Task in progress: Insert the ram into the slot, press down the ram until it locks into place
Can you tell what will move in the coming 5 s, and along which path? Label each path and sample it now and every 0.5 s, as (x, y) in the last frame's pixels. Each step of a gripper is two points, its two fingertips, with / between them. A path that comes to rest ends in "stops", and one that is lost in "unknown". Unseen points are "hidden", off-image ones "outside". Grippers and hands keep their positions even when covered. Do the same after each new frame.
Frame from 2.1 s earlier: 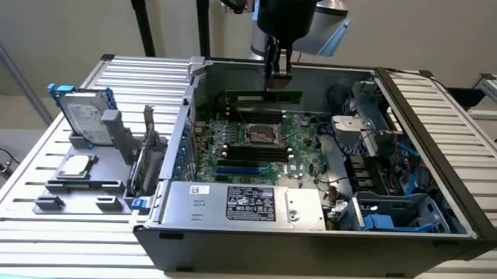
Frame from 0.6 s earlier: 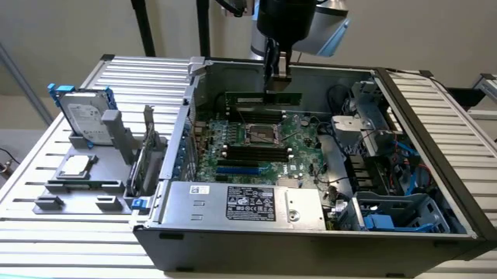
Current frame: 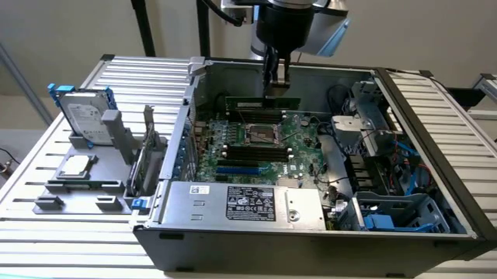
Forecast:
green RAM stick: (262, 103) (261, 106) (262, 108) (265, 112) (265, 115) (264, 119) (263, 123) (263, 126) (262, 130) (262, 134) (261, 137)
black two-finger gripper: (269, 103)/(269, 99) (267, 106)/(267, 102) (268, 109)/(268, 105) (271, 112)/(271, 109) (271, 116)/(271, 112) (270, 120)/(270, 116) (269, 123)/(269, 119) (268, 127)/(268, 123) (268, 131)/(268, 127) (267, 134)/(267, 130) (266, 138)/(266, 134)

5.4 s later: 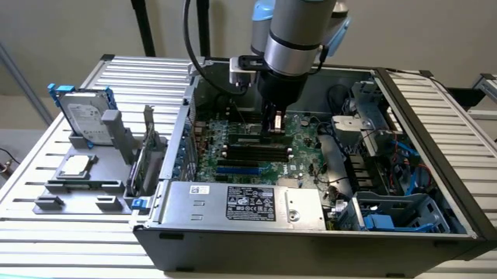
green RAM stick: (260, 140) (259, 143) (259, 146) (258, 147) stops
black two-finger gripper: (266, 140)/(266, 136) (265, 143)/(265, 139) (264, 146)/(264, 142) (263, 147)/(263, 143) stops

